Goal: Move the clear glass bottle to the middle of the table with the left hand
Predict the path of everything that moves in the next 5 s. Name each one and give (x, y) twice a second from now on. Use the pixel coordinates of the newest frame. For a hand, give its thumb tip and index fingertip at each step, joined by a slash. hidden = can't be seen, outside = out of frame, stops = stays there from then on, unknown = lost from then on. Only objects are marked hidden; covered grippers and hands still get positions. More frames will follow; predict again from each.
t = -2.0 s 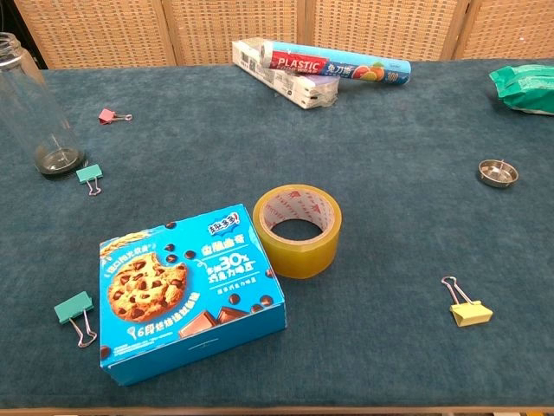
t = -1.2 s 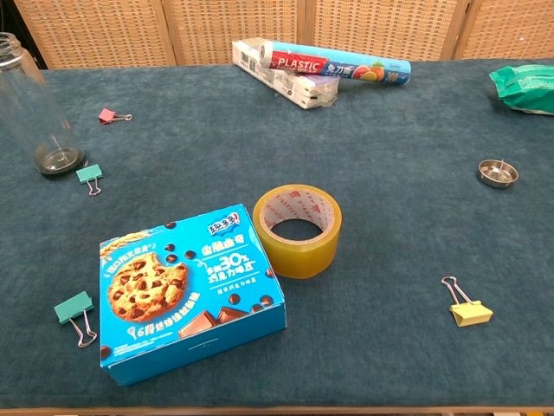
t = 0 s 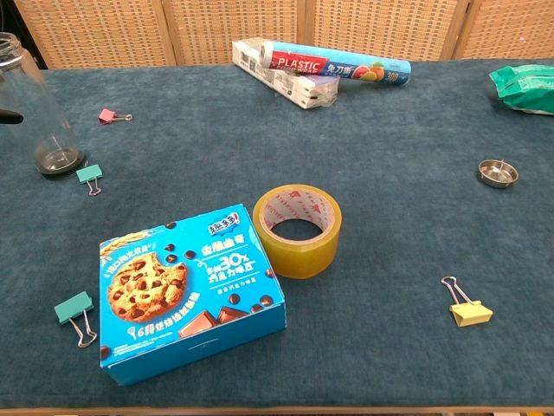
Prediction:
clear glass bottle: (35, 108) (37, 107) (46, 93) (92, 63) (210, 54) (257, 85) (267, 100) (273, 105) (279, 104) stops
left robot hand: (22, 118)/(2, 76) (29, 109)/(36, 73) (34, 93)/(43, 62) (74, 53)/(80, 14) (196, 35)/(200, 3) (247, 73)/(249, 21) (258, 92)/(258, 31) (253, 89)/(256, 23) (230, 57)/(240, 2) outside outside

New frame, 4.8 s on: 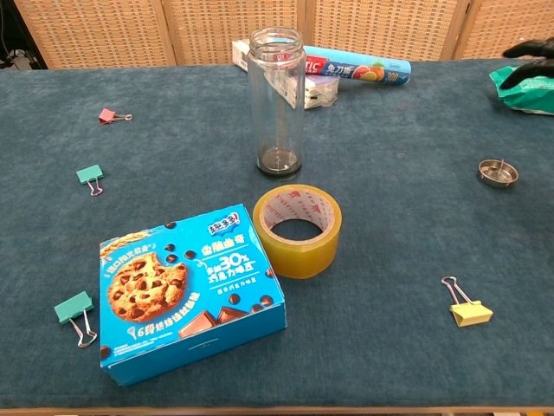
small metal tea strainer: (498, 173) (498, 173) (498, 173) (493, 172) (489, 171) (489, 172) (490, 172) (496, 154) (507, 50) hidden hidden
right robot hand: (552, 139)/(502, 87) (517, 178)/(470, 134) (508, 176)/(469, 142) (496, 166)/(475, 148) (491, 163)/(480, 153) (489, 166)/(485, 159) (490, 166)/(490, 160) (500, 147)/(499, 141) (515, 42)/(512, 40) outside outside

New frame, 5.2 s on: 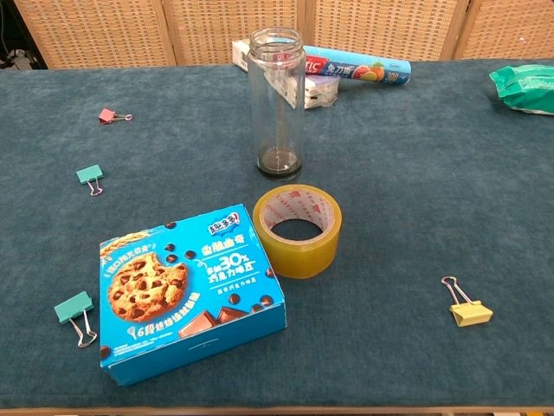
small metal tea strainer: hidden (298, 0) (267, 13) (266, 26) (269, 31) (273, 38) (275, 38) (275, 36) (277, 50) stops
right robot hand: outside outside (263, 1)/(260, 0) (262, 11)/(261, 3) (264, 17)/(263, 10) (267, 24)/(266, 17) (269, 24)/(269, 17) (274, 22)/(259, 3) (287, 38)/(251, 0) (287, 25)/(250, 0) (289, 33)/(251, 0)

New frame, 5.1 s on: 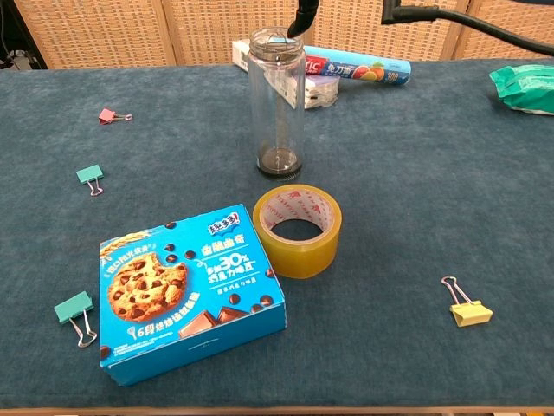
right robot hand: (289, 35)/(251, 0) (287, 16)/(244, 0) (296, 22)/(245, 11) (304, 36)/(253, 28) (304, 37)/(265, 42) (300, 39)/(264, 43) (300, 36)/(266, 43) (301, 15)/(264, 21) (302, 0)/(264, 0) outside outside

